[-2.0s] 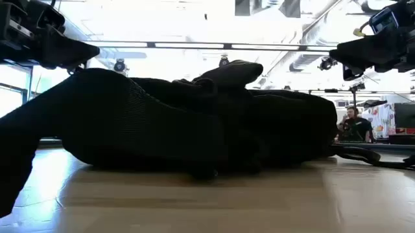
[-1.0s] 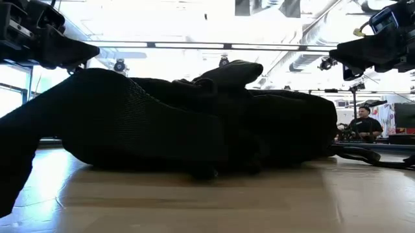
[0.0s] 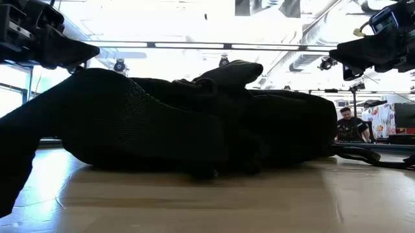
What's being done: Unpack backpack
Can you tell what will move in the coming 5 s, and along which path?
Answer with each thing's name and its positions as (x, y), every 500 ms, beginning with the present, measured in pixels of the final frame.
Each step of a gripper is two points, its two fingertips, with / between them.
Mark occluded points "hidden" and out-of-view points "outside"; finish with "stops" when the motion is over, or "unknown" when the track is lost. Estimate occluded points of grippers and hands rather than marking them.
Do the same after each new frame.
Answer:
black backpack: (195, 123) (195, 123) (195, 123) (195, 123) (195, 123) (195, 123) (195, 123) (195, 123) (195, 123) (193, 123) (176, 111)
robot's left gripper: (99, 51)/(99, 51) (100, 52)/(100, 52) (102, 52)/(102, 52) (102, 53)/(102, 53) (105, 53)/(105, 53) (105, 53)/(105, 53) (105, 53)/(105, 53) (104, 53)/(104, 53) (104, 53)/(104, 53) (106, 46)/(106, 46) (102, 16)/(102, 16)
robot's right gripper: (336, 51)/(329, 55) (349, 20)/(340, 26) outside outside (214, 31)/(214, 35) (201, 94)/(203, 96) (212, 123)/(214, 123) (212, 123)/(213, 124) (209, 131)/(210, 131) (203, 108)/(203, 108) (180, 38)/(180, 38)

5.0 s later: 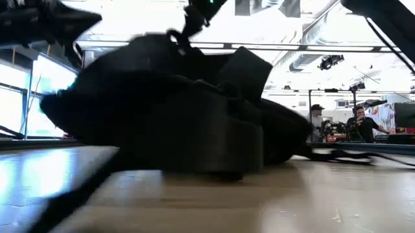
black backpack: (176, 111) (146, 79) (128, 61) (147, 74) (147, 76) (149, 76) (152, 76) (144, 72) (155, 72) (185, 75) (215, 78)
robot's left gripper: (102, 16)/(102, 16) outside outside outside outside (146, 29)/(142, 34) (147, 4)/(147, 4) outside outside outside outside
robot's right gripper: (180, 38)/(180, 38) outside outside outside outside outside outside outside outside outside (301, 8)/(301, 8)

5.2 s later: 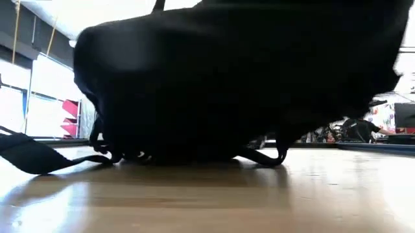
black backpack: (227, 79) (240, 88) (253, 98) (266, 107) (252, 100) (228, 103) (224, 104) (220, 106) (212, 112) (210, 112) (223, 95)
robot's left gripper: outside (241, 9)/(244, 2) outside (209, 77)/(209, 72) (132, 131)/(132, 131) (111, 117)/(111, 117) (137, 54)/(138, 53) (229, 24)/(228, 20) (278, 26)/(278, 18) (132, 76)/(132, 75) (208, 126)/(208, 126)
robot's right gripper: (332, 49)/(332, 49) (375, 126)/(373, 126) (346, 91)/(330, 89) (365, 22)/(339, 37) (378, 67)/(358, 75) (340, 80)/(328, 83) outside/(350, 26) (344, 45)/(332, 69) (343, 100)/(336, 107) (341, 118)/(340, 118) outside

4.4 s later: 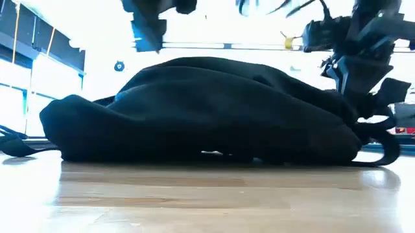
black backpack: (207, 115) (221, 98) (234, 81) (211, 99) (178, 126) (173, 124) (172, 123) (172, 124) (172, 123) (172, 114) (174, 117)
robot's left gripper: (156, 60)/(155, 56) (197, 127)/(197, 127) (199, 81)/(199, 81) outside outside outside outside outside outside outside (72, 51)/(81, 32)
robot's right gripper: (341, 116)/(340, 116) (412, 122)/(411, 122) outside outside (97, 73)/(102, 81) outside/(119, 24) (76, 11)/(93, 36) (43, 58)/(68, 72) (66, 62)/(67, 62) (93, 7)/(93, 7) (97, 13)/(97, 13)

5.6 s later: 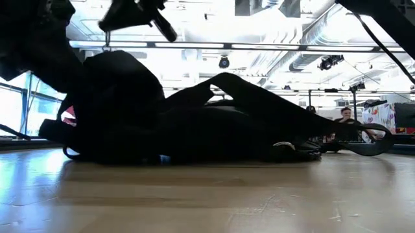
black backpack: (176, 120) (176, 120) (176, 120) (176, 120) (176, 121) (167, 121) (147, 119) (135, 117) (128, 115) stops
robot's left gripper: (86, 84)/(86, 83) (25, 102)/(25, 102) (63, 14)/(62, 2) (99, 48)/(107, 33) (110, 76)/(117, 71) (80, 75)/(80, 74) (16, 97)/(16, 97) (12, 83)/(11, 83) (10, 59)/(9, 59) (12, 58)/(11, 58) (6, 71)/(5, 71)
robot's right gripper: (107, 24)/(107, 24) (141, 50)/(141, 50) (121, 32)/(121, 32) (115, 27)/(115, 27) (111, 24)/(111, 24) (118, 33)/(118, 33) (157, 74)/(157, 74) (74, 7)/(75, 8) (67, 36)/(81, 53) (60, 46)/(66, 54) (90, 89)/(90, 90)

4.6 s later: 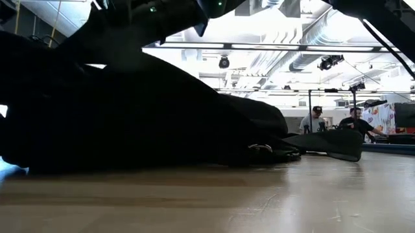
black backpack: (126, 115) (126, 116) (120, 116) (115, 116) (134, 118) (161, 118) (156, 115) (156, 116) (163, 115) (193, 110) (198, 111)
robot's left gripper: (16, 59)/(15, 59) (2, 72)/(2, 72) outside outside outside (10, 95)/(9, 94) outside (161, 52)/(164, 42) (168, 129)/(173, 128) (165, 127)/(170, 128) (165, 97)/(168, 96)
robot's right gripper: (61, 48)/(64, 52) (98, 97)/(98, 97) (132, 116)/(132, 116) (229, 104)/(229, 104) (285, 102)/(285, 102) (339, 107)/(339, 107) (305, 79)/(303, 80) (262, 63)/(251, 71) (276, 106)/(275, 107) (367, 71)/(367, 71) (338, 49)/(338, 49)

